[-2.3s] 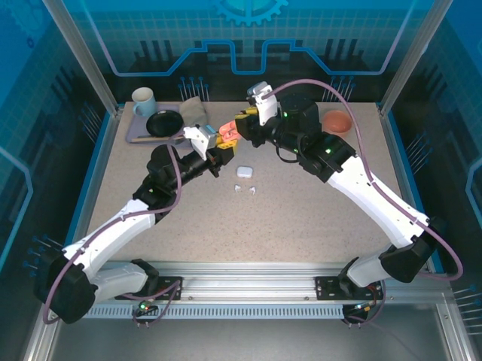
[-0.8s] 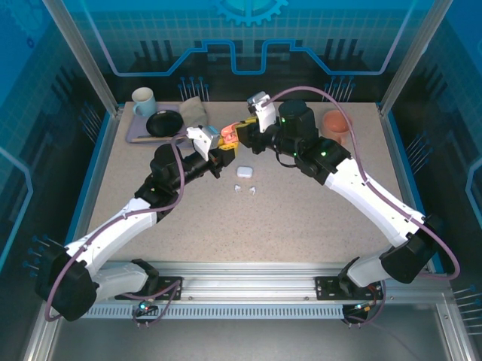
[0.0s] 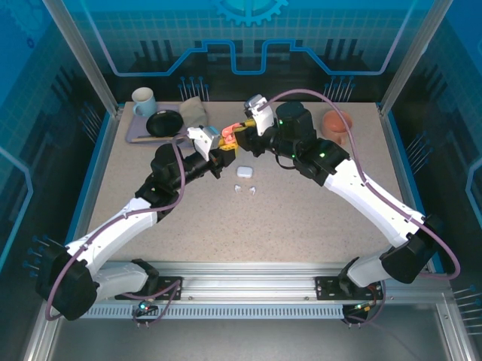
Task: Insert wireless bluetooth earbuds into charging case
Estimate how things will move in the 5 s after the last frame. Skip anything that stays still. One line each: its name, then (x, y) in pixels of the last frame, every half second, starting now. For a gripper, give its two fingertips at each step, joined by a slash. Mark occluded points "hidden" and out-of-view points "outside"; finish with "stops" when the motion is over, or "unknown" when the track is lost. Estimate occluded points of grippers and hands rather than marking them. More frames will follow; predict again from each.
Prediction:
pink charging case: (232, 134) (232, 134) (232, 133) (233, 135) (238, 139) (243, 146) (257, 150) (278, 158) (301, 171) (310, 177) (310, 177)
robot's left gripper: (233, 137)/(237, 141) (233, 136)/(237, 141) (233, 136)/(237, 140) (234, 137)/(238, 141) (240, 143)/(244, 147) (243, 147)/(246, 151) (250, 147)/(253, 150) (294, 165)/(298, 165) (313, 178)/(318, 177) (299, 177)/(313, 175) (260, 138)/(277, 139)
robot's right gripper: (238, 129)/(244, 124) (237, 130)/(247, 124) (240, 127)/(252, 120) (251, 97)/(266, 94) (238, 112)/(251, 112) (243, 135)/(254, 134) (294, 146)/(309, 151) (325, 167)/(340, 176) (328, 169)/(341, 178) (328, 168)/(343, 178) (311, 168)/(328, 177)

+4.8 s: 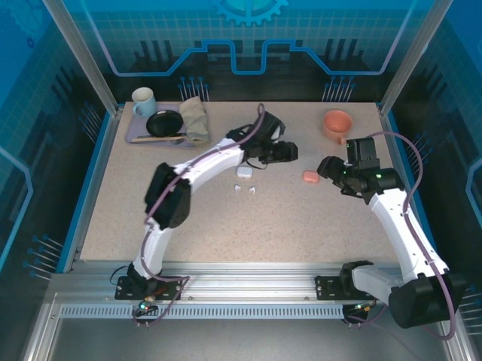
white charging case: (244, 172) (244, 172) (244, 172) (244, 172) (244, 173) (249, 172) (264, 183) (270, 193) (268, 196) (264, 195) (263, 194)
robot's left gripper: (280, 155)/(296, 155) (203, 145)/(230, 144) (167, 156)/(193, 147) (161, 162)/(186, 150) (162, 162)/(186, 151) (165, 163)/(190, 152) (184, 164)/(204, 154) (218, 183)/(234, 176) (233, 192)/(248, 187) (248, 193)/(259, 190) (257, 193)/(266, 191)
robot's right gripper: (327, 168)/(343, 179) (271, 159)/(290, 164) (241, 154)/(259, 157) (238, 166)/(257, 169) (239, 168)/(254, 171) (244, 170)/(257, 172) (261, 167)/(275, 171) (272, 191)/(285, 199) (267, 188)/(277, 198) (264, 186)/(273, 198) (263, 185)/(271, 196)

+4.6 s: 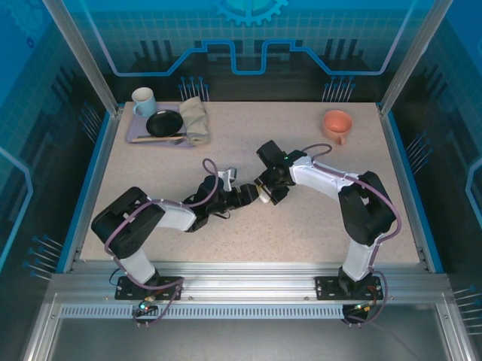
white charging case: (264, 195) (263, 194) (263, 193) (261, 190) (252, 182) (247, 178) (246, 177) (244, 176) (243, 175) (245, 172) (248, 168)
robot's left gripper: (251, 192)/(261, 189) (258, 194)/(266, 192) (261, 192)/(265, 191) (262, 191)/(264, 190) (244, 177)/(247, 177) (244, 176)/(246, 176) (241, 174)/(244, 174) (241, 174)/(244, 174) (240, 174)/(242, 174) (242, 172)/(244, 172) (246, 166)/(248, 167)
robot's right gripper: (264, 186)/(273, 197) (262, 184)/(271, 196) (263, 184)/(271, 196) (269, 171)/(281, 186) (261, 161)/(277, 166) (253, 170)/(267, 172) (269, 176)/(282, 181) (255, 168)/(267, 170) (249, 169)/(260, 172) (265, 174)/(275, 178) (262, 170)/(268, 172)

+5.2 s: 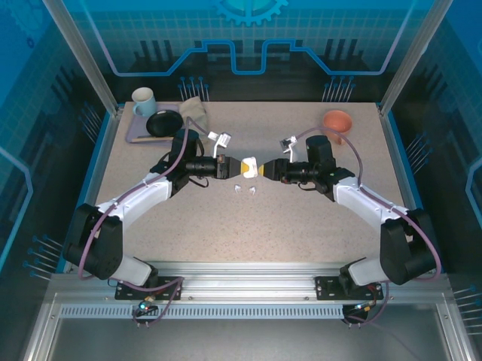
white charging case: (249, 167) (249, 166) (249, 165) (251, 160) (252, 154) (249, 164) (246, 175) stops
robot's left gripper: (247, 166)/(248, 166) (247, 165)/(249, 166) (248, 164)/(249, 164) (246, 163)/(252, 164) (233, 152)/(246, 157) (225, 169)/(239, 178) (228, 176)/(238, 183) (237, 176)/(243, 179) (240, 183)/(244, 185) (243, 185)/(246, 186) (244, 185)/(246, 185)
robot's right gripper: (261, 169)/(267, 171) (257, 169)/(261, 170) (256, 167)/(257, 167) (257, 166)/(257, 166) (266, 150)/(266, 150) (256, 164)/(256, 164) (256, 170)/(256, 170) stops

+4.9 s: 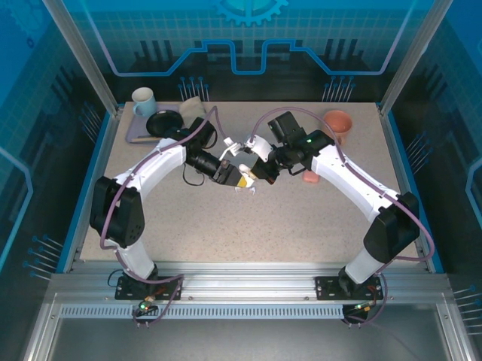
white charging case: (246, 176) (246, 175) (239, 168) (227, 158) (215, 149) (202, 139) (197, 136) stops
robot's left gripper: (244, 185)/(246, 186) (245, 183)/(246, 184) (240, 175)/(242, 177) (230, 162)/(234, 166) (224, 149)/(229, 153) (202, 138)/(208, 141) (199, 137)/(204, 139) stops
robot's right gripper: (255, 170)/(255, 170) (261, 162)/(268, 155) (276, 144)/(286, 140) (286, 155)/(297, 156) (272, 167)/(283, 171) (242, 172)/(253, 174) (235, 182)/(244, 185) (235, 182)/(245, 185) stops

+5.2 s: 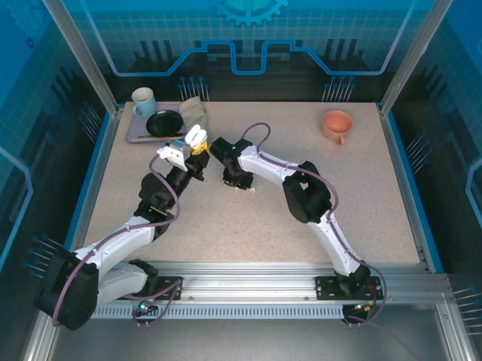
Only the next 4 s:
white earbud: (237, 188) (241, 184) (241, 181) (234, 196) stops
robot's right gripper: (239, 183)/(244, 184) (244, 176)/(248, 177) (244, 169)/(249, 171) (236, 190)/(240, 191) (235, 193)/(243, 195) stops

